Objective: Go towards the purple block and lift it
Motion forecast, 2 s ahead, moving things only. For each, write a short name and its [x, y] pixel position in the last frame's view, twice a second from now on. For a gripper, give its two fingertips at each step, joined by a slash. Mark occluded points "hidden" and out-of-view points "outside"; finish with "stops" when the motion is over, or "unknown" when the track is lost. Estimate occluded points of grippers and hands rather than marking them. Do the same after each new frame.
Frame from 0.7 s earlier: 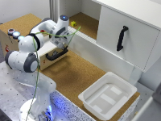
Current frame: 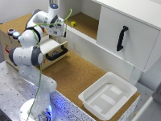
gripper: [58, 32]/[49, 31] [53, 21]/[45, 23] [49, 19]/[41, 21] [47, 21]/[39, 23] [47, 22]/[39, 24]

